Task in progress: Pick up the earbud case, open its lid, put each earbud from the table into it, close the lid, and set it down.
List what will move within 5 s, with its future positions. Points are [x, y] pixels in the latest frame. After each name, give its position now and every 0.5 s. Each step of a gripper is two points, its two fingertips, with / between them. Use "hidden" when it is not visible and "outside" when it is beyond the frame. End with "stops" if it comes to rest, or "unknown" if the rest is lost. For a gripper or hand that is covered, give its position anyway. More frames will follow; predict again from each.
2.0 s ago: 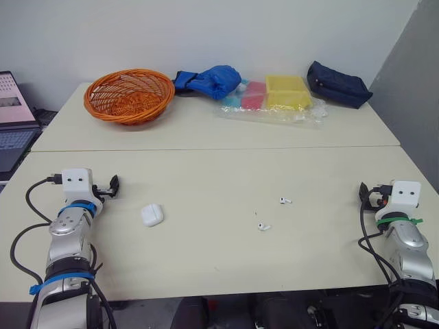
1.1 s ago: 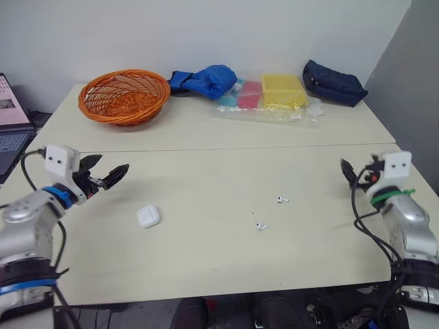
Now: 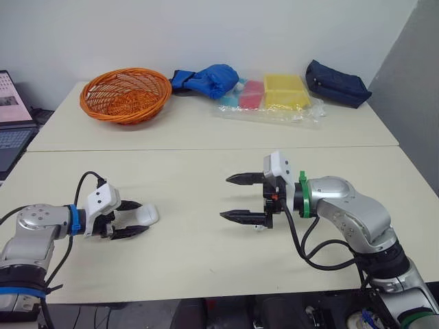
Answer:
white earbud case: [147, 215] [165, 203] [220, 163] [224, 158] [229, 157] [242, 155] [235, 168] [232, 166] [233, 167] stops
left gripper: [143, 205]/[150, 227] [160, 193]/[166, 215] [220, 149]/[217, 176] [224, 144]/[221, 171] [224, 143]/[221, 172] [225, 141]/[223, 176] [233, 152]/[229, 177] [234, 159]/[230, 176] [232, 158]/[229, 175] stops
right gripper: [219, 214]/[226, 180] [225, 201]/[233, 173] [227, 174]/[240, 160] [213, 174]/[226, 161] [221, 162]/[230, 156] [236, 161]/[244, 153] [230, 175]/[238, 163] stops

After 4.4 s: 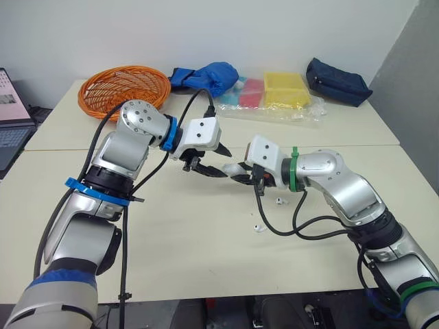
white earbud case: [234, 170] [233, 170] [233, 170] [233, 169] [232, 169] [232, 169] [232, 169] [230, 167] [236, 160] [238, 166] [238, 166]
left gripper: [232, 156]/[228, 176] [230, 158]/[228, 175] [229, 160]/[227, 175] [228, 162]/[227, 174] [228, 162]/[227, 174] [228, 162]/[227, 174] [228, 162]/[227, 174] [225, 163]/[227, 173] [230, 162]/[235, 167] [232, 168]/[237, 174] [232, 167]/[238, 174]
right gripper: [230, 178]/[237, 164] [229, 177]/[237, 164] [229, 177]/[236, 163] [228, 177]/[236, 163] [228, 177]/[235, 163] [228, 176]/[235, 162] [227, 176]/[234, 162] [236, 170]/[247, 141] [241, 158]/[252, 128] [241, 160]/[252, 134] [240, 164]/[251, 137]

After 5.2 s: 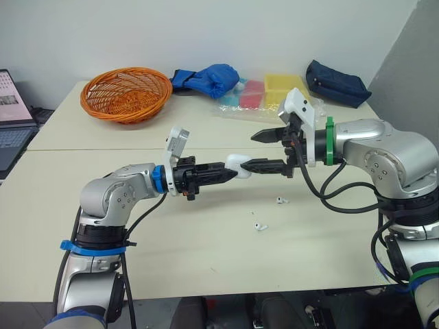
white earbud case: [238, 166] [236, 156] [234, 145] [224, 145] [212, 146] [200, 148] [199, 153] [197, 159] [197, 164] [199, 165] [201, 165]
white earbud: [261, 227] [262, 227] [263, 228] [262, 227] [261, 227] [261, 227] [260, 227] [289, 225] [343, 227] [369, 235] [385, 239]
left gripper: [233, 167]/[238, 173] [231, 158]/[236, 165] [229, 149]/[235, 156] [219, 149]/[227, 155] [206, 152]/[217, 156] [194, 154]/[206, 156] [194, 159]/[206, 161] [192, 164]/[204, 167] [192, 170]/[204, 172] [194, 171]/[206, 173] [195, 171]/[207, 173]
right gripper: [240, 165]/[250, 138] [258, 165]/[268, 141] [275, 164]/[287, 143] [273, 186]/[282, 163] [266, 214]/[271, 187] [259, 242]/[261, 211] [252, 239]/[254, 217] [281, 230]/[282, 222] [337, 232]/[336, 221] [363, 240]/[361, 225] [380, 245]/[377, 228]

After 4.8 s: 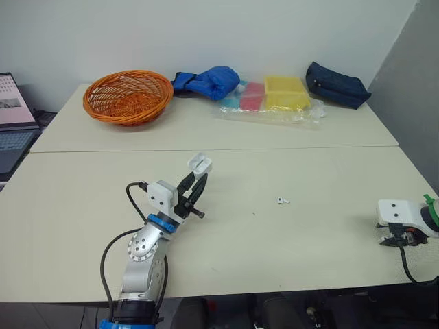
white earbud case: [200, 165] [201, 165] [201, 165] [202, 164] [202, 164] [202, 164] [205, 158] [210, 149] [213, 145] [215, 147] [216, 148]
white earbud: [384, 239] [386, 240] [388, 240] [389, 240] [389, 239] [386, 240] [271, 162] [222, 138] [208, 137] [211, 141] [214, 145]
left gripper: [195, 171]/[207, 173] [195, 171]/[208, 173] [196, 171]/[208, 173] [196, 171]/[209, 173] [196, 171]/[209, 173] [197, 171]/[210, 173] [200, 164]/[212, 166] [205, 155]/[217, 158] [209, 149]/[221, 154] [210, 152]/[222, 157] [211, 154]/[223, 159]
right gripper: [379, 244]/[377, 227] [381, 246]/[378, 230] [382, 248]/[379, 234] [383, 249]/[379, 235] [385, 247]/[382, 234] [383, 245]/[381, 236] [266, 167]/[269, 159] [215, 142]/[221, 135] [202, 140]/[208, 133] [205, 143]/[212, 137] [206, 148]/[214, 141]

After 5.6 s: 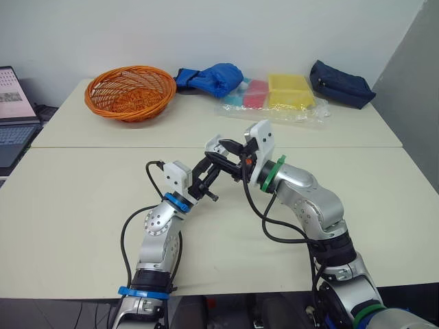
white earbud case: [217, 149] [217, 146] [217, 146] [216, 146] [216, 146] [214, 148] [212, 151] [213, 152] [216, 152] [215, 157] [215, 159]
white earbud: [215, 149] [216, 149] [215, 150] [214, 150] [214, 150] [212, 153] [210, 155] [211, 156] [214, 156] [213, 161] [213, 163]
white earbud: hidden [286, 201] [286, 201] [285, 201] [284, 201] [351, 227] [382, 239] [396, 243] [401, 247] stops
left gripper: [211, 155]/[224, 160] [211, 152]/[223, 157] [210, 152]/[223, 156] [210, 153]/[223, 156] [209, 153]/[223, 156] [208, 155]/[221, 158] [205, 158]/[219, 161] [206, 159]/[220, 162] [209, 159]/[223, 162] [209, 163]/[222, 166] [209, 166]/[222, 168]
right gripper: [204, 153]/[219, 141] [229, 162]/[241, 147] [275, 185]/[281, 170] [277, 194]/[280, 183] [278, 204]/[280, 197] [348, 231]/[348, 223] [378, 243]/[377, 235] [393, 248]/[391, 240] [398, 251]/[396, 240] [404, 261]/[400, 242] [403, 261]/[401, 241]

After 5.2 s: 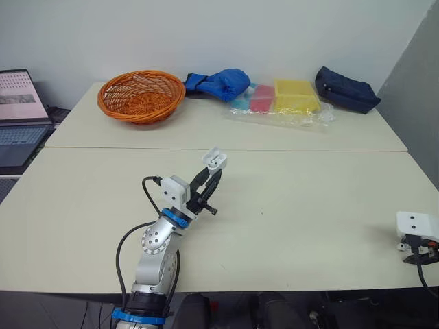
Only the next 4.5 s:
white earbud case: [215, 160] [214, 160] [214, 158] [214, 156] [217, 152] [221, 146] [228, 141] [233, 143] [235, 146] [236, 147]
white earbud: [213, 164] [213, 164] [213, 162] [213, 161] [215, 156] [219, 150] [226, 145] [231, 147] [233, 150] [234, 151]
white earbud: [403, 247] [398, 242] [397, 241] [397, 241] [348, 198] [276, 135] [246, 115] [242, 132] [242, 135] [242, 138]
left gripper: [209, 167]/[222, 169] [208, 166]/[222, 169] [208, 164]/[222, 167] [208, 163]/[222, 165] [210, 159]/[224, 161] [215, 152]/[228, 155] [221, 148]/[234, 151] [227, 149]/[240, 153] [228, 152]/[241, 156] [229, 154]/[242, 158]
right gripper: [403, 260]/[401, 241] [398, 256]/[396, 236] [394, 251]/[393, 233] [392, 248]/[391, 235] [343, 203]/[345, 194] [270, 139]/[277, 131] [240, 118]/[247, 111] [237, 134]/[243, 127] [238, 137]/[244, 131] [238, 139]/[244, 133]

